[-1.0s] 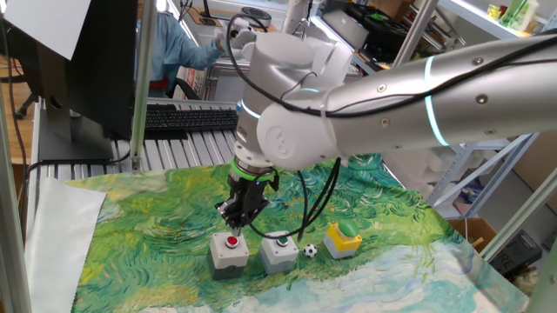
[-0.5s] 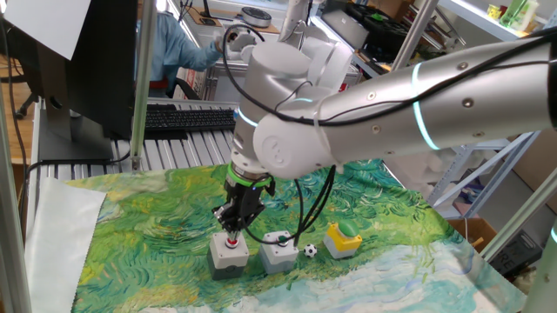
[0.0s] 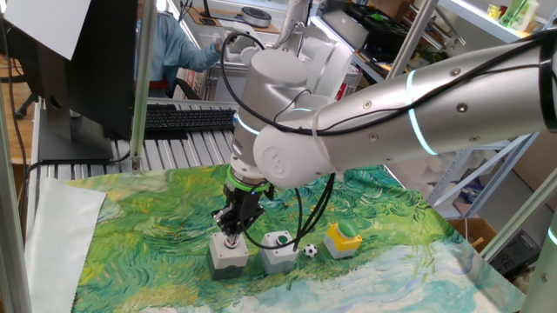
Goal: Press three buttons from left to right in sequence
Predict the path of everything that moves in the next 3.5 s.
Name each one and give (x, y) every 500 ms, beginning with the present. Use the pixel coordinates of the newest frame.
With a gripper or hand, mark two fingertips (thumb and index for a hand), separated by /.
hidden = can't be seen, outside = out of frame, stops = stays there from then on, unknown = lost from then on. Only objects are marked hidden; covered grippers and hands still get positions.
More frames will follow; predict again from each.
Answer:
operator's hand: (227, 40)/(233, 37) (227, 41)/(233, 37) (229, 34)/(235, 31) (233, 30)/(240, 25) (238, 31)/(245, 27) (243, 25)/(250, 21) stops
gripper: (231, 241)/(231, 241) (231, 242)/(231, 242) (233, 241)/(233, 241) (248, 227)/(248, 227) (261, 231)/(261, 231) (275, 215)/(275, 215) (280, 209)/(280, 209) (281, 210)/(281, 210)

